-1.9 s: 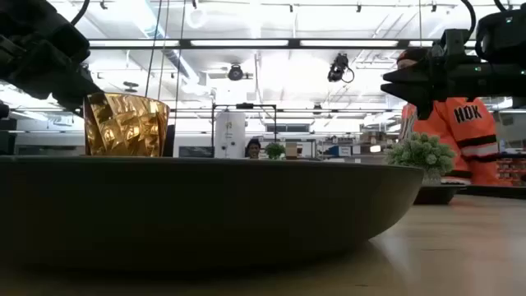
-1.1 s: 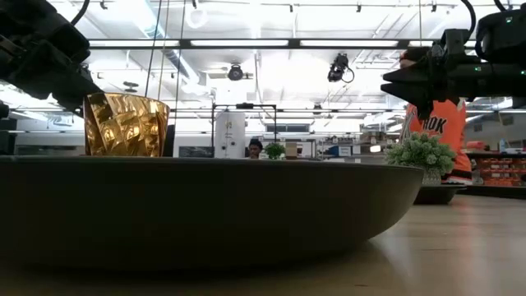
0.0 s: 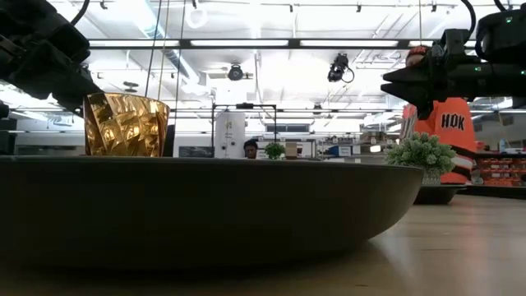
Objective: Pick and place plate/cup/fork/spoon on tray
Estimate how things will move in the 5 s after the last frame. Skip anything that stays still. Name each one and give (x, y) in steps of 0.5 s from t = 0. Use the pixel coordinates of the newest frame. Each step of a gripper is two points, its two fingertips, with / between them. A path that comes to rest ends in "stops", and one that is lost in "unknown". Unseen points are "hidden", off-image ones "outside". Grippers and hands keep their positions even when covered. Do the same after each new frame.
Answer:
gold faceted cup: (127, 151) (127, 151) (127, 151) (127, 151) (127, 151) (127, 151) (126, 151) (123, 151) (125, 144) (155, 119) (226, 141)
robot's left gripper: (104, 98)/(95, 91) (117, 76)/(109, 66) (127, 47)/(120, 36) (133, 52)/(127, 45) (148, 88)/(146, 81) (152, 101)/(151, 89) (145, 107)/(144, 97) (130, 133)/(127, 125) (125, 130)/(125, 128) (174, 80)/(174, 80) (251, 117)/(251, 117)
robot's right gripper: (383, 76)/(381, 86) (383, 76)/(381, 86) (383, 74)/(381, 84) (386, 69)/(382, 82) (379, 55)/(375, 67) (355, 47)/(352, 56) (343, 75)/(342, 81) (343, 72)/(342, 78) (343, 72)/(342, 78) (343, 73)/(342, 80) (347, 89)/(346, 95)

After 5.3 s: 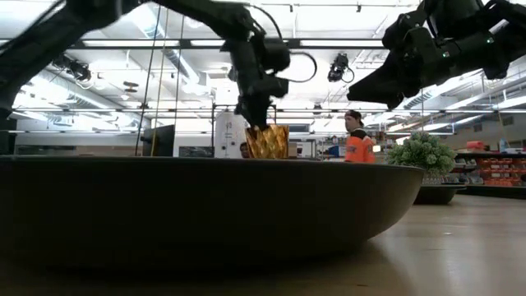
gold faceted cup: (269, 155) (275, 162) (275, 162) (279, 162) (297, 162) (320, 163) (336, 164) (349, 164) (353, 164) stops
robot's left gripper: (263, 138)/(264, 138) (271, 145)/(273, 144) (248, 121)/(249, 117) (244, 147)/(246, 145) (278, 147)/(280, 146) (298, 146)/(301, 146) (313, 154)/(316, 154) (329, 149)/(333, 148) (330, 162)/(332, 160) (352, 148)/(355, 148) (334, 157)/(336, 157)
robot's right gripper: (349, 89)/(348, 96) (349, 88)/(348, 94) (349, 87)/(348, 94) (352, 84)/(350, 91) (350, 88)/(350, 94) (351, 95)/(354, 98) (354, 104)/(358, 106) (354, 101)/(359, 103) (356, 100)/(360, 102) (354, 89)/(358, 92) (356, 90)/(361, 92)

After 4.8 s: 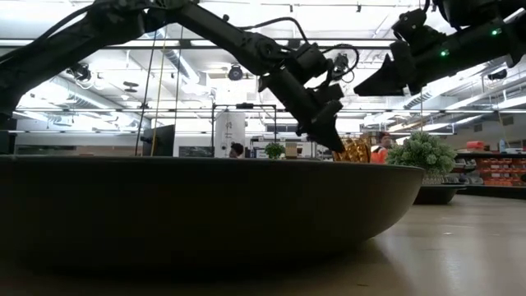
dark round plate: (184, 211) (184, 211) (184, 211) (184, 211) (184, 211) (184, 211) (184, 211) (182, 211) (174, 210) (192, 157) (226, 126)
robot's left gripper: (343, 152)/(345, 152) (344, 145)/(346, 144) (296, 154)/(297, 154) (258, 135)/(258, 134) (261, 136)/(256, 127) (198, 149)/(190, 140) (155, 156)/(149, 149) (132, 185)/(132, 179) (130, 186)/(132, 184) (132, 180)/(132, 180) (181, 137)/(181, 136)
robot's right gripper: (354, 89)/(359, 92) (356, 90)/(361, 92) (361, 105)/(366, 107) (363, 101)/(366, 105) (367, 97)/(369, 101) (369, 94)/(371, 99) (368, 91)/(370, 96) (367, 88)/(369, 94) (367, 88)/(368, 93) (367, 88)/(368, 93) (365, 82)/(367, 89)

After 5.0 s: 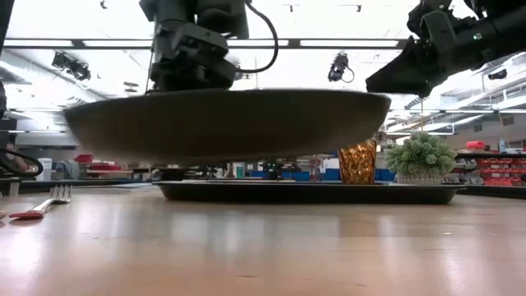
dark round plate: (226, 126) (282, 123) (293, 144) (305, 155) (308, 164) (304, 173) (306, 177) (304, 181) (324, 182) (350, 183) (357, 183)
robot's left gripper: (181, 137)/(181, 136) (224, 127)/(225, 127) (241, 145)/(241, 145) (265, 156)/(265, 156) (261, 158)/(262, 158) (252, 156)/(256, 155) (228, 166)/(230, 167) (239, 178)/(241, 179) (254, 179)/(256, 180) (274, 175)/(277, 176) (232, 151)/(235, 148)
robot's right gripper: (365, 82)/(367, 89) (363, 78)/(364, 84) (358, 59)/(360, 67) (359, 63)/(360, 70) (359, 63)/(360, 70) (359, 65)/(361, 72) (363, 69)/(364, 76) (363, 66)/(364, 74) (363, 65)/(363, 73) (363, 65)/(363, 73) (369, 65)/(370, 72)

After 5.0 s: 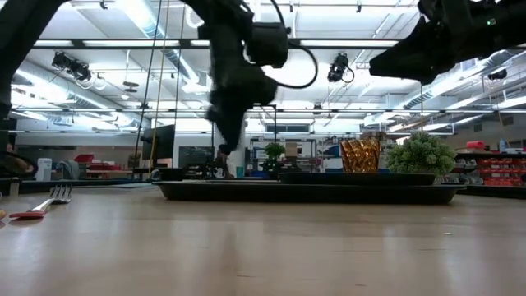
red-handled fork: (44, 204) (44, 204) (44, 204) (44, 204) (44, 204) (41, 204) hidden hidden hidden (59, 159) (203, 157)
metal spoon with orange handle: (1, 214) (1, 214) (1, 214) (1, 214) (1, 214) (1, 214) (1, 209) (1, 202) (2, 195) stops
robot's left gripper: (232, 151)/(235, 148) (193, 137)/(198, 138) (156, 126)/(169, 132) (90, 134)/(100, 135) (41, 177)/(75, 177) (29, 201)/(54, 200) (32, 201)/(40, 201) (38, 204)/(47, 204) (38, 213)/(41, 213) (95, 159)/(96, 159) (213, 154)/(214, 153)
robot's right gripper: (369, 65)/(370, 72) (370, 64)/(369, 68) (377, 47)/(374, 52) (383, 38)/(376, 44) (384, 38)/(376, 45) (385, 37)/(377, 43) stops

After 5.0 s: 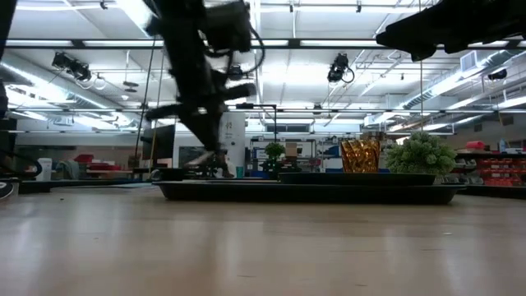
red-handled fork: (203, 157) (251, 178) (253, 186) stops
metal spoon with orange handle: (2, 192) (2, 192) (2, 192) (2, 192) (2, 192) (2, 192) (2, 192) (2, 192) (2, 192) (6, 192) (23, 191)
robot's left gripper: (213, 154)/(214, 153) (255, 179)/(256, 179) (248, 188)/(256, 187) (215, 150)/(227, 151) (134, 127)/(142, 130) (46, 138)/(54, 139) outside outside outside outside outside
robot's right gripper: (385, 34)/(377, 41) (385, 34)/(377, 41) (385, 35)/(377, 42) (385, 38)/(377, 45) (389, 41)/(380, 48) (390, 37)/(380, 43) (393, 34)/(382, 41) (398, 37)/(385, 45) stops

